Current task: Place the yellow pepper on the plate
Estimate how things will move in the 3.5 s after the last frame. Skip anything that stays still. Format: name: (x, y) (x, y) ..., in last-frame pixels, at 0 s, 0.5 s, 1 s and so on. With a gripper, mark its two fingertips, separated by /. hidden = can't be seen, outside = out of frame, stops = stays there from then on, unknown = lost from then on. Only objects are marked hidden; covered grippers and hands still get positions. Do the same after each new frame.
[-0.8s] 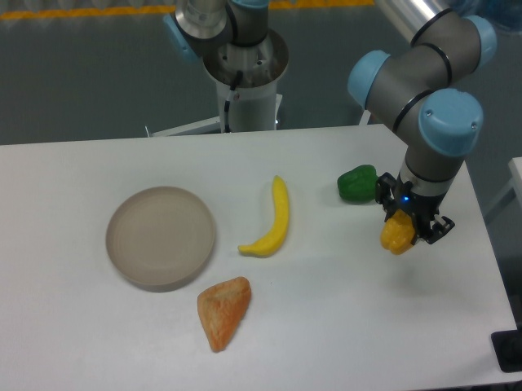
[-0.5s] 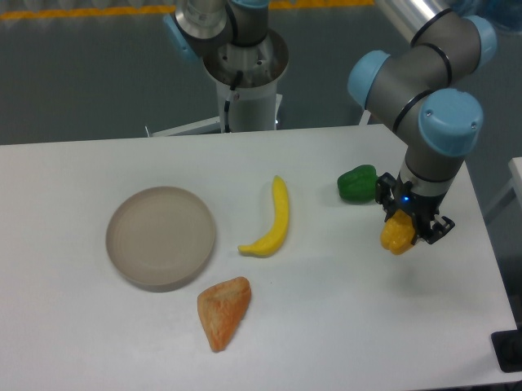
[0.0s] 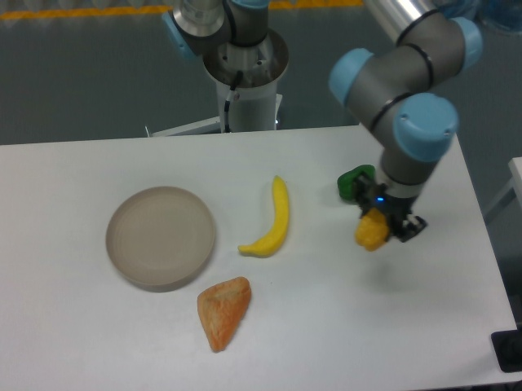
yellow pepper: (373, 229) (295, 209) (214, 209) (188, 217) (161, 225) (156, 226) stops
gripper: (372, 228)/(369, 226) (300, 207)/(298, 206) (214, 206)/(213, 204) (163, 215)/(162, 213) (160, 229)/(148, 216) (166, 241)/(140, 210) (280, 255)/(246, 226) (371, 263)/(335, 233)

